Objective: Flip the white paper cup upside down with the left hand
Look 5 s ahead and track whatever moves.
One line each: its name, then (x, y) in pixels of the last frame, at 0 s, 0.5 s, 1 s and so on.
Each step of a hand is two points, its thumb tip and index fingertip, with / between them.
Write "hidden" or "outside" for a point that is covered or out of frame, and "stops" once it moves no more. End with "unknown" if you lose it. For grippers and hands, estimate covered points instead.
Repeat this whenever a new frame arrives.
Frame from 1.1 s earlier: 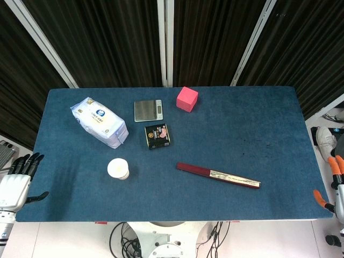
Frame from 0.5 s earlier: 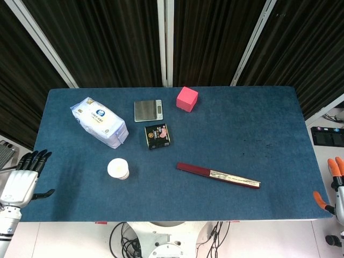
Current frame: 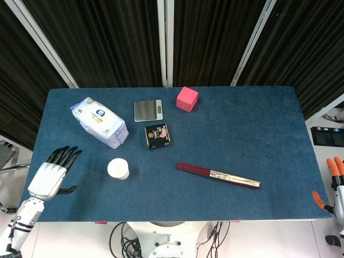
white paper cup: (118, 169) (118, 169) (118, 169) (119, 169) (120, 170) (121, 170) (121, 168) (121, 172) (117, 172) (117, 169) (120, 161)
left robot hand: (77, 187)/(82, 150) (96, 186)/(110, 152) (106, 183)/(122, 154) (110, 181)/(125, 157) (113, 180)/(125, 159) (116, 178)/(121, 159) (118, 176)/(116, 157) (117, 181)/(116, 162) (116, 184)/(117, 154) (116, 184)/(117, 153) (118, 179)/(130, 154)

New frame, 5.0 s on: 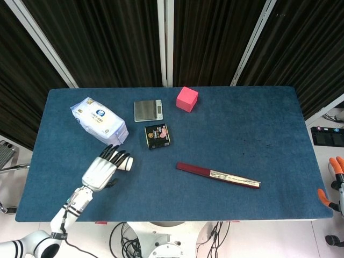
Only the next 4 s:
white paper cup: (120, 161) (119, 161) (119, 161) (120, 162) (117, 165) (110, 167) (105, 168) stops
left robot hand: (118, 179)/(130, 154) (124, 174)/(141, 153) (123, 171)/(137, 156) (123, 171)/(138, 156) (119, 173)/(126, 155) (114, 173)/(113, 155) (107, 173)/(104, 156) (105, 175)/(101, 147) (76, 176)/(70, 143)

